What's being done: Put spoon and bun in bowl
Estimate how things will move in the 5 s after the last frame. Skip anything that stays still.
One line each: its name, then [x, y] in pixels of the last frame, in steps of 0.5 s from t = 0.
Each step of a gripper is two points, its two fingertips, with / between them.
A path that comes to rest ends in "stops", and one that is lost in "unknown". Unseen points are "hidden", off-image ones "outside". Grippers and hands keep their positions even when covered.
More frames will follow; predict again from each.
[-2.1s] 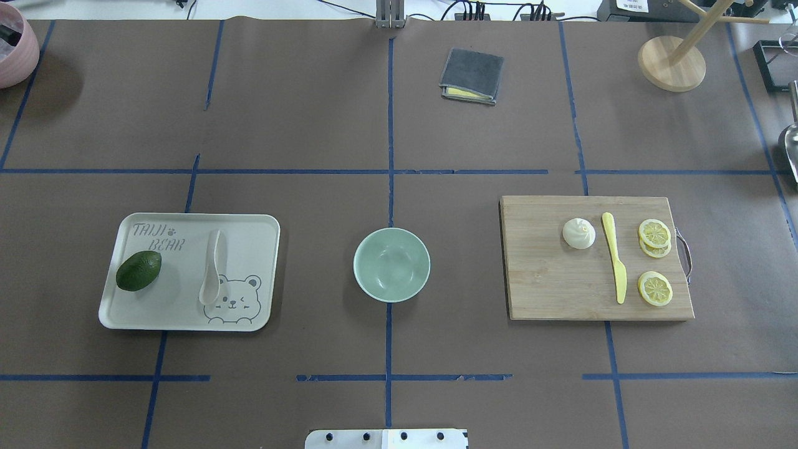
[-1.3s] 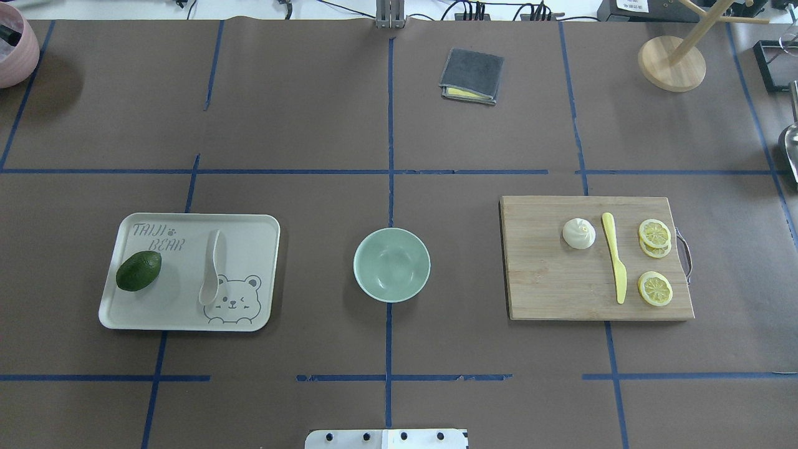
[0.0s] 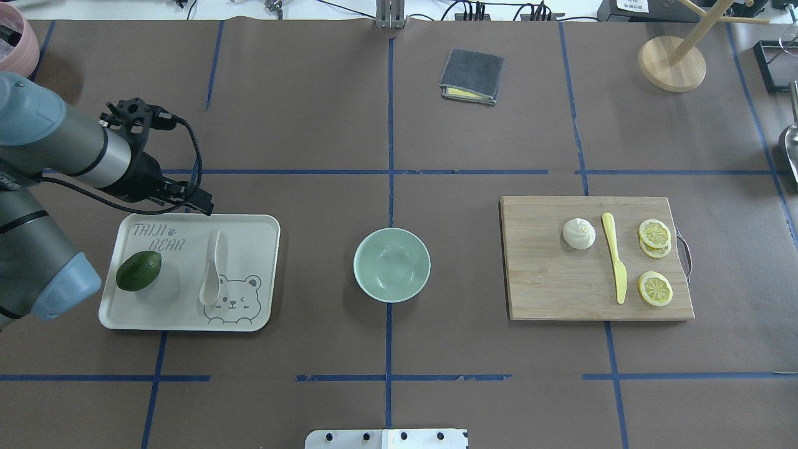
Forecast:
white soup spoon: [212, 271] [212, 271] [212, 271] [213, 271] [213, 271] [270, 265] [339, 259] [386, 255] [389, 256] stops
robot's left gripper: [163, 202]/[205, 212] [191, 227]/[231, 232] [195, 237]/[229, 240] [200, 249]/[232, 251] [204, 253]/[229, 255] [220, 251]/[228, 252] [310, 239]/[318, 239] [388, 223]/[396, 222] [380, 222]/[394, 221] [302, 197]/[346, 205] [230, 166]/[272, 183]
robot's right gripper: [796, 199]/outside [796, 199]/outside [795, 198]/outside [795, 197]/outside [795, 197]/outside [795, 198]/outside [796, 200]/outside [795, 200]/outside [790, 201]/outside [709, 179]/[739, 176] [586, 201]/[621, 203]

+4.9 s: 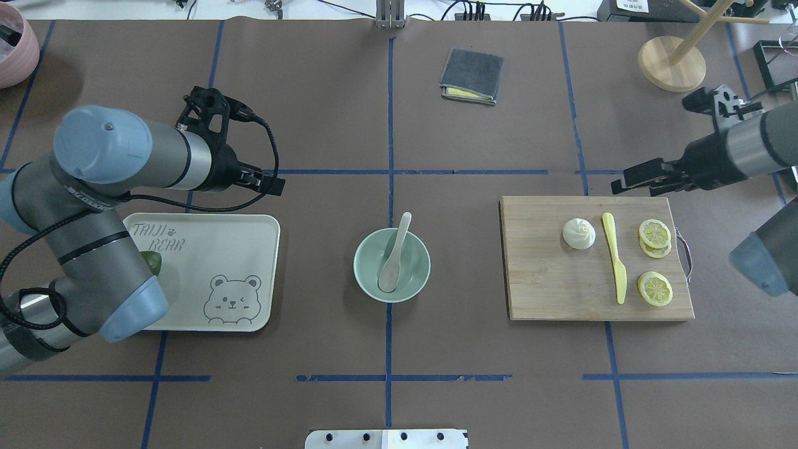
round white bun: [579, 233] [579, 233] [579, 233] [579, 233] [550, 225] [520, 217] [416, 246] [402, 262] [403, 271] [384, 276] [382, 278]
robot's left gripper: [240, 167]/[282, 184] [226, 165]/[268, 184] [226, 167]/[268, 185] [223, 168]/[265, 186] [222, 168]/[264, 186] [213, 164]/[255, 182] [174, 149]/[218, 170] [169, 145]/[213, 167] [165, 148]/[208, 169] [154, 152]/[198, 173] [87, 134]/[129, 161]
robot's right gripper: [610, 191]/[644, 193] [557, 225]/[596, 225] [561, 234]/[599, 234] [558, 237]/[591, 236] [555, 233]/[570, 233] [496, 212]/[503, 213] [409, 241]/[414, 243] [379, 256]/[407, 263] [373, 256]/[414, 266] [373, 255]/[414, 265] [447, 240]/[487, 250]

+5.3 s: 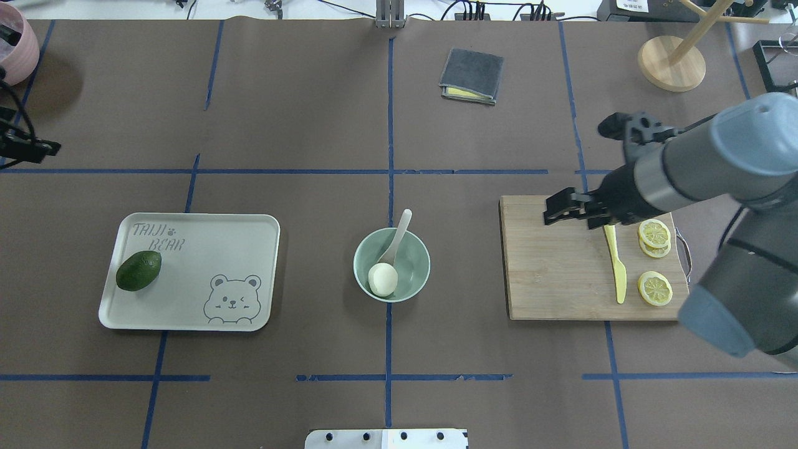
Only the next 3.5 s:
robot's left gripper: [19, 119]/[61, 150] outside outside outside outside outside outside outside
robot's right gripper: [535, 221]/[574, 226] [710, 195]/[744, 190] [793, 196]/outside outside outside outside outside outside

